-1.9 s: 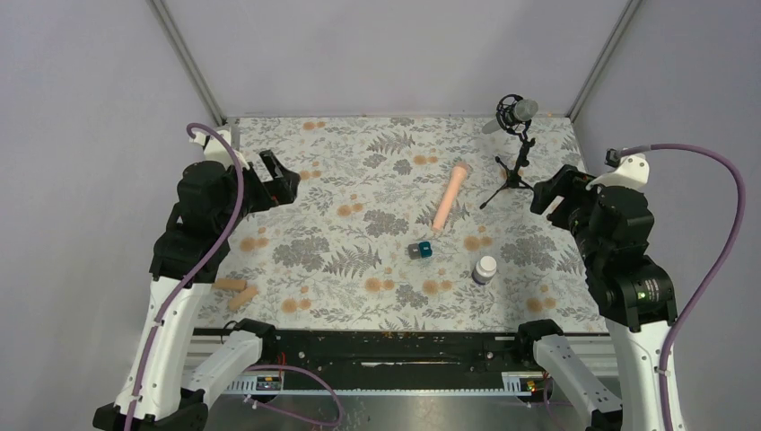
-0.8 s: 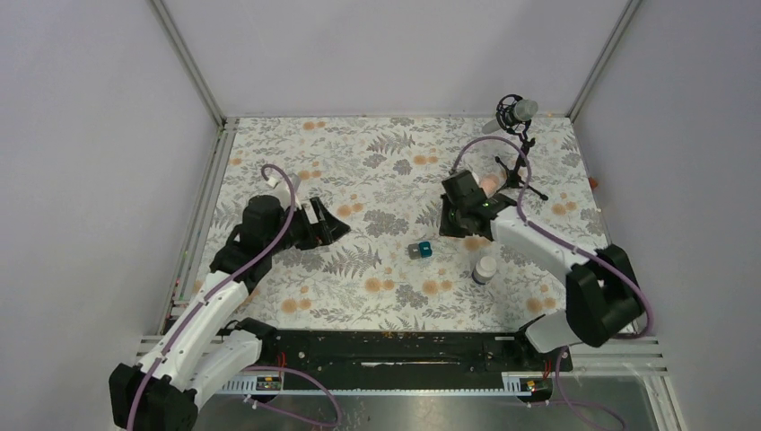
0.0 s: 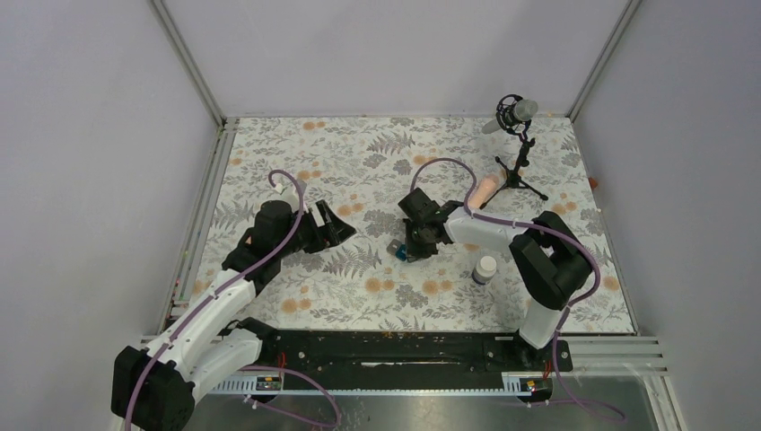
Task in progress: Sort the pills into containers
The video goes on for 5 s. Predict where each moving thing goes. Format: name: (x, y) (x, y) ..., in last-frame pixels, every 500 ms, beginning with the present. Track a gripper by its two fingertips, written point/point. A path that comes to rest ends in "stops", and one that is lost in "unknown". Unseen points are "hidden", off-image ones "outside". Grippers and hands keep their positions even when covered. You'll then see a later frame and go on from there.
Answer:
teal pill box with clear lid: (398, 250) (396, 251) (397, 249) (396, 248) (389, 245) (378, 241) (372, 239) stops
robot's left gripper: (334, 236)/(354, 229) (327, 230)/(347, 222) (320, 228)/(341, 219) (319, 236)/(340, 227) (333, 239)/(352, 233) (355, 245)/(371, 241) (365, 245)/(374, 241) (365, 246)/(369, 244) (366, 242)/(370, 241) stops
robot's right gripper: (411, 259)/(411, 259) (400, 253)/(417, 250) (388, 252)/(406, 237) (388, 252)/(399, 243) (380, 243)/(393, 238) (366, 234)/(380, 235) (360, 233)/(374, 236) (359, 235)/(373, 238) (360, 232)/(373, 234) (368, 230)/(387, 233) (359, 218)/(384, 219)

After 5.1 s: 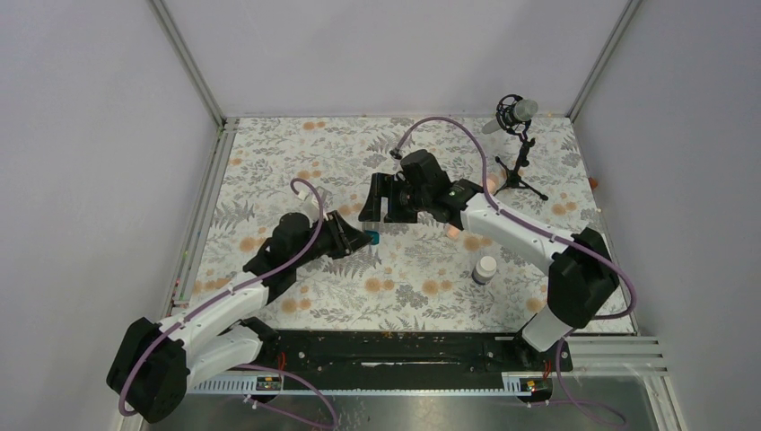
teal pill box with clear lid: (371, 233) (371, 232) (372, 230) (372, 228) (373, 227) (381, 241) (393, 252) (397, 256) stops
robot's left gripper: (368, 239)/(372, 238) (368, 238)/(372, 237) (368, 238)/(372, 237) (369, 237)/(373, 236) (369, 236)/(373, 235) (359, 236)/(380, 231) (343, 241)/(367, 234) (331, 242)/(356, 236) (328, 238)/(352, 234) (328, 241)/(353, 238) (330, 243)/(355, 241)
robot's right gripper: (360, 218)/(384, 219) (375, 223)/(396, 223) (390, 229)/(400, 230) (383, 217)/(389, 219) (383, 221)/(387, 222) (393, 228)/(393, 228) (406, 246)/(406, 246) (412, 234)/(434, 233) (476, 251)/(508, 258) (481, 266)/(508, 270) (478, 263)/(499, 264)

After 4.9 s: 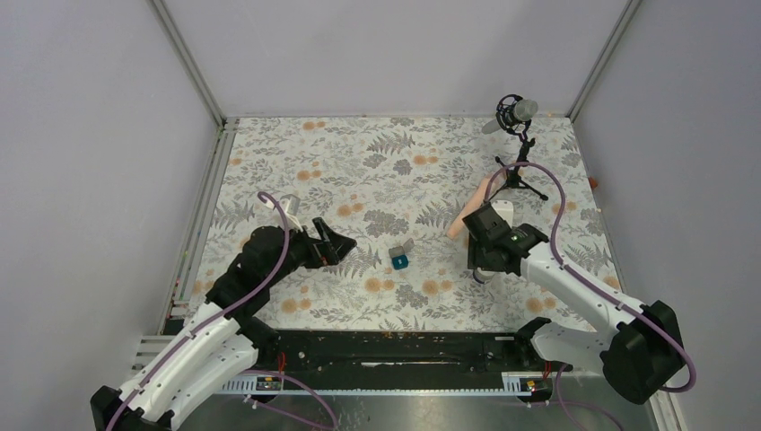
white pill bottle: (484, 270) (462, 273) (440, 275) (420, 276) (417, 268) (417, 257) (418, 251) (417, 259) (417, 256) (418, 244) (419, 249)
robot's left gripper: (330, 243)/(355, 241) (337, 242)/(361, 241) (379, 246)/(399, 263) (422, 265)/(426, 288) (427, 274)/(428, 287) (424, 257)/(430, 270) (425, 249)/(433, 260) (432, 261)/(435, 273) (431, 257)/(434, 270) (428, 242)/(435, 254) (429, 256)/(434, 269)
robot's right gripper: (477, 262)/(500, 264) (475, 263)/(491, 263) (438, 263)/(451, 261) (430, 269)/(439, 265) (424, 264)/(432, 259) (420, 238)/(438, 239) (419, 232)/(430, 235) (419, 244)/(426, 239) (421, 238)/(439, 228) (415, 225)/(431, 225) (418, 240)/(426, 235)

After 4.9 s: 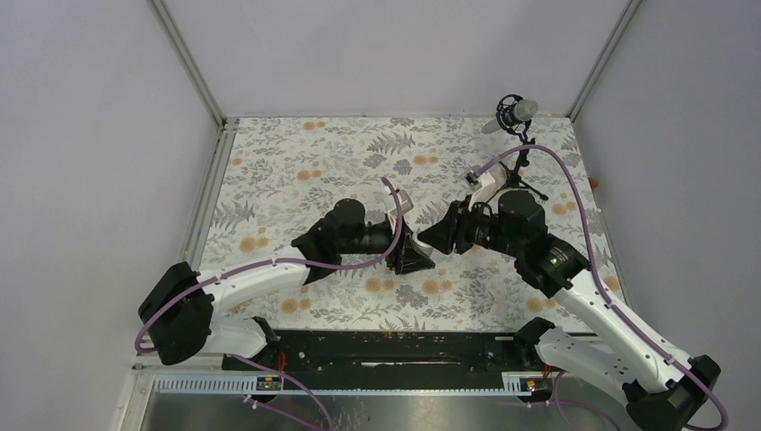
robot's left gripper: (429, 251)/(435, 263) (428, 268)/(429, 283) (425, 248)/(432, 262) (426, 248)/(432, 262) (430, 270)/(428, 286) (422, 241)/(429, 255) (422, 246)/(428, 261) (423, 265)/(422, 281) (419, 249)/(423, 264) (419, 247)/(423, 262) (419, 265)/(417, 281)
robot's right gripper: (419, 235)/(428, 231) (415, 257)/(427, 242) (414, 229)/(424, 226) (414, 232)/(425, 227) (421, 263)/(427, 244) (412, 224)/(425, 220) (413, 232)/(422, 227) (415, 254)/(420, 243) (409, 235)/(425, 224) (411, 233)/(420, 227) (416, 258)/(419, 245)

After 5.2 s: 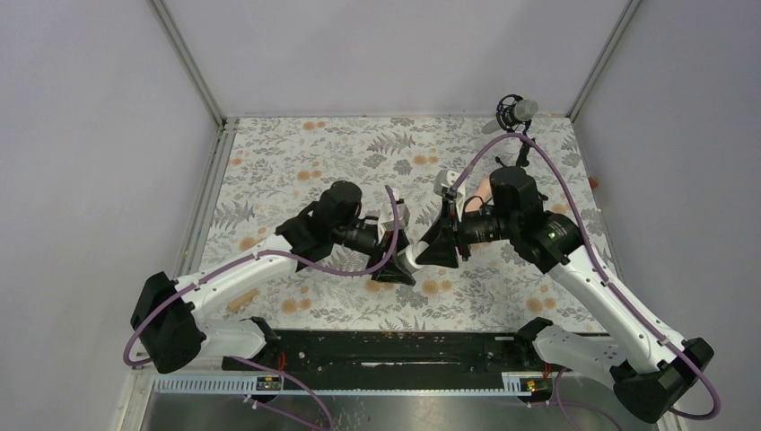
white pill bottle: (409, 258) (408, 251) (407, 242) (405, 245) (404, 252) (402, 247) (401, 243) (403, 251) (405, 250) (403, 247) (400, 244)
robot's left gripper: (419, 264)/(416, 281) (413, 255)/(415, 271) (414, 242)/(419, 257) (414, 243)/(418, 259) (416, 258)/(415, 274) (411, 247)/(414, 263) (407, 241)/(413, 255) (414, 254)/(414, 270) (414, 256)/(413, 272) (410, 248)/(413, 263) (408, 244)/(413, 258)
robot's right gripper: (416, 258)/(418, 245) (409, 232)/(425, 217) (404, 224)/(422, 221) (407, 229)/(416, 226) (411, 250)/(414, 238) (401, 232)/(416, 219) (405, 227)/(414, 227) (412, 246)/(416, 237) (412, 251)/(419, 231) (403, 226)/(420, 220) (408, 230)/(416, 229)

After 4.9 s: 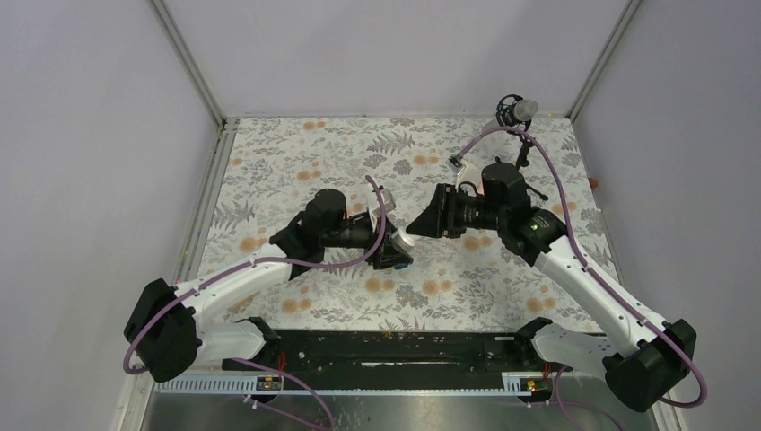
robot's left gripper: (408, 243)/(413, 258) (410, 252)/(411, 268) (411, 253)/(411, 270) (408, 237)/(413, 252) (407, 235)/(413, 249) (408, 239)/(412, 254) (402, 249)/(406, 263) (379, 248)/(388, 261) (373, 245)/(381, 260) (373, 251)/(381, 265) (372, 255)/(380, 269)
robot's right gripper: (407, 229)/(416, 229) (410, 241)/(415, 233) (410, 244)/(417, 223) (403, 215)/(421, 212) (404, 217)/(412, 218) (407, 222)/(414, 219) (417, 209)/(425, 203) (437, 226)/(449, 225) (449, 241)/(463, 242) (459, 258)/(473, 260) (451, 251)/(479, 256)

